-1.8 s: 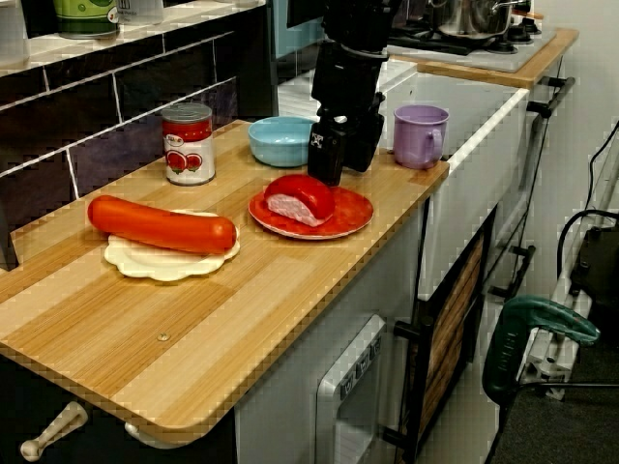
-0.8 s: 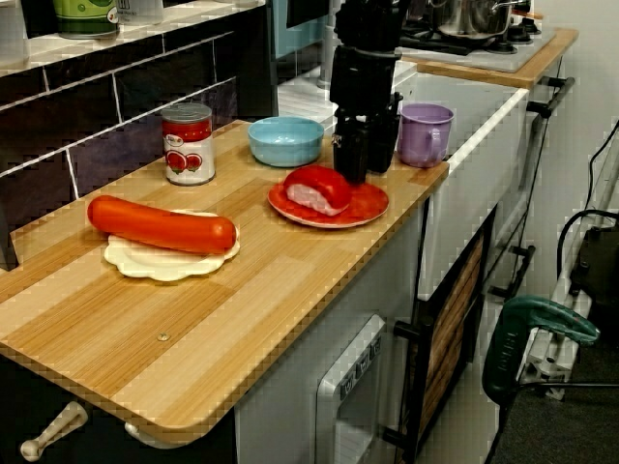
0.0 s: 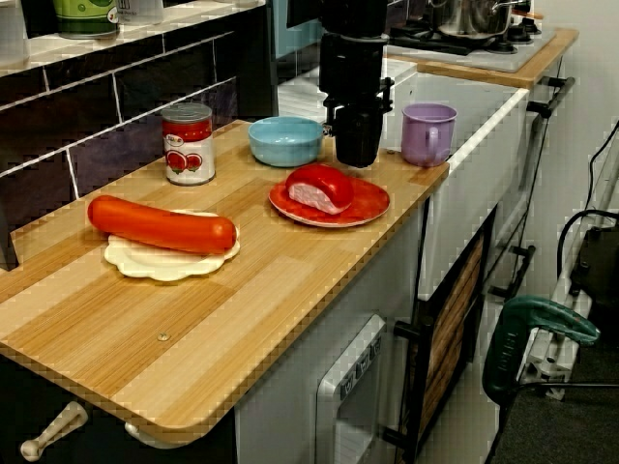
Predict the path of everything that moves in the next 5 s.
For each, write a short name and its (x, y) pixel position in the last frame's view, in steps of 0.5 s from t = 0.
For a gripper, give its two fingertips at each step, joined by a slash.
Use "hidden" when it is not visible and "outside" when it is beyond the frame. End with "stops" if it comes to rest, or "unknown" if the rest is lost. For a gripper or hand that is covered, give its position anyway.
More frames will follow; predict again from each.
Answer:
red plate: (329, 201) (329, 201) (327, 201) (321, 200) (313, 205) (304, 211) (295, 217) (291, 219) stops
red and white toy sushi: (319, 188) (319, 188) (317, 188) (312, 188) (302, 193) (290, 200) (278, 206) (272, 211) (269, 215) stops
black robot gripper: (355, 166)/(363, 163) (360, 171)/(368, 168) (362, 177)/(369, 174) (357, 185)/(365, 181) (340, 191)/(348, 187) (320, 197)/(329, 192) (300, 203)/(309, 197) (286, 204)/(300, 197) (277, 202)/(297, 193) (270, 190)/(296, 175) (265, 172)/(297, 149)

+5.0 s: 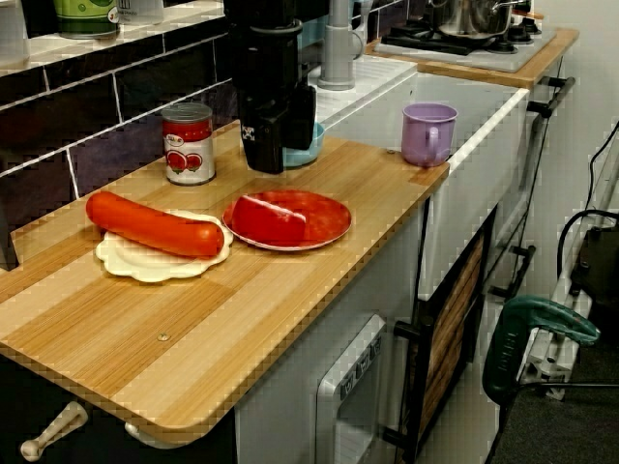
light blue bowl: (286, 141) (286, 141) (286, 141) (286, 141) (286, 141) (286, 141) (297, 136) (312, 130) (327, 124) (332, 122) hidden
black robot gripper: (265, 172)/(297, 149) (241, 153)/(275, 135) (217, 134)/(252, 122) (221, 148)/(249, 138) (226, 162)/(245, 154) (230, 175)/(242, 171) (259, 173)/(268, 169) (284, 161)/(292, 157) (302, 143)/(310, 140) (319, 154)/(328, 150) (325, 151)/(334, 147)

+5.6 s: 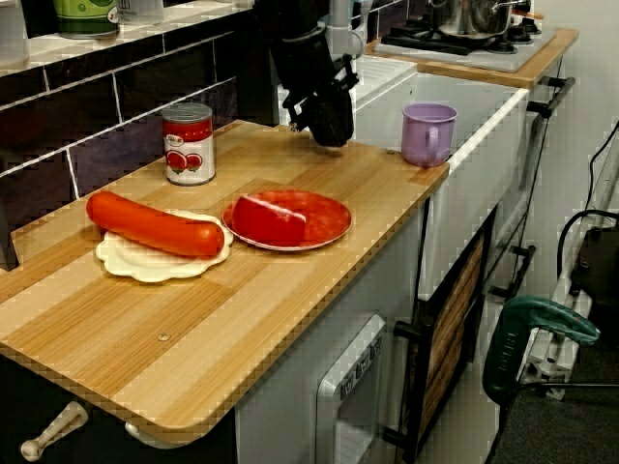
red plate: (287, 220) (287, 220) (287, 220) (287, 220) (287, 220) (287, 220) (284, 220) (276, 220) stops
red and white toy sushi: (269, 219) (269, 219) (269, 219) (269, 219) (269, 219) (269, 219) (264, 217) (253, 212) (247, 209) stops
black robot gripper: (332, 147)/(340, 143) (322, 159)/(338, 147) (312, 172)/(336, 151) (301, 173)/(326, 149) (288, 167)/(309, 144) (261, 167)/(285, 144) (247, 172)/(273, 149) (251, 186)/(277, 160) (248, 186)/(273, 161) (233, 169)/(258, 145) (218, 151)/(243, 130)

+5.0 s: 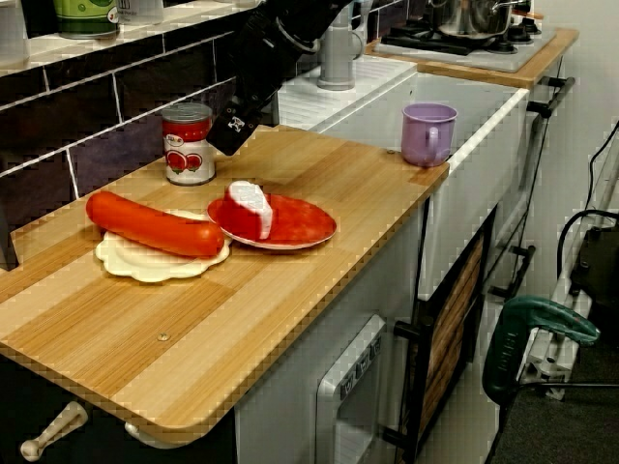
tomato can: (189, 144) (185, 144) (181, 144) (177, 144) (175, 144) (173, 144) (171, 144) (166, 144) (161, 144) (156, 143) (151, 144)
black robot gripper: (218, 151)/(243, 130) (208, 155)/(234, 133) (199, 159)/(225, 136) (194, 163)/(220, 140) (191, 168)/(217, 144) (186, 166)/(212, 142) (181, 164)/(208, 141) (175, 163)/(202, 140) (168, 164)/(196, 140) stops

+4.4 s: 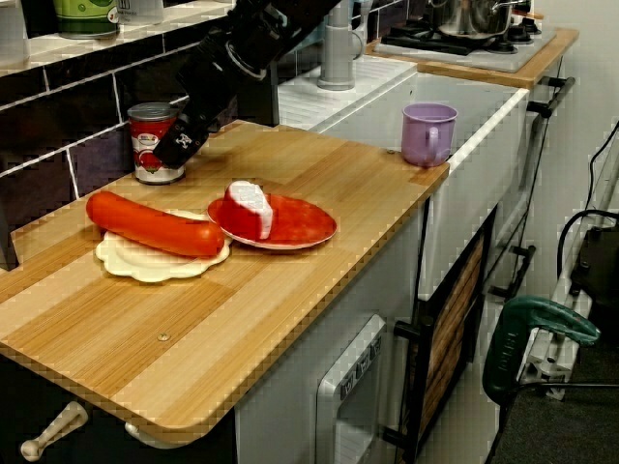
tomato can: (157, 143) (152, 144) (148, 144) (146, 145) stops
black robot gripper: (163, 164)/(192, 141) (164, 166)/(193, 143) (164, 168)/(193, 144) (170, 170)/(198, 145) (177, 171)/(202, 146) (185, 165)/(213, 139) (196, 152)/(228, 127) (206, 146)/(243, 122) (218, 163)/(258, 141) (229, 181)/(274, 160) (232, 193)/(279, 174)

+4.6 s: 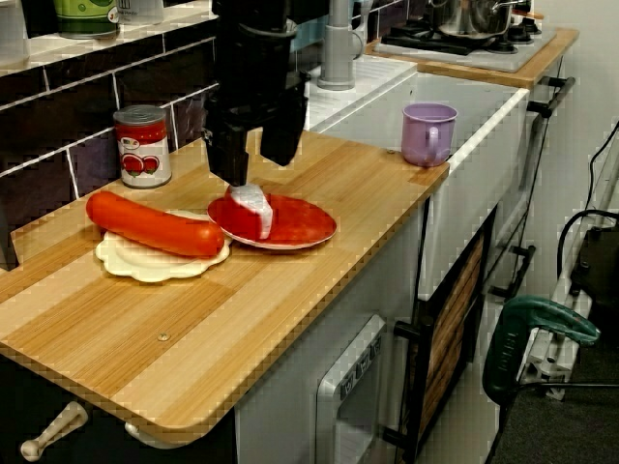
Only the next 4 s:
red and white toy sushi: (248, 210) (248, 211) (248, 213) (249, 213) (257, 209) (265, 206) stops
toy sausage: (155, 226) (160, 223) (166, 221) (169, 219) (163, 224) (157, 229) stops
black robot gripper: (231, 185)/(277, 163) (232, 195)/(279, 176) (233, 206)/(282, 189) (231, 213)/(283, 198) (220, 206)/(274, 189) (209, 200)/(265, 181) (216, 199)/(273, 182) (227, 201)/(285, 185) (238, 202)/(297, 187)

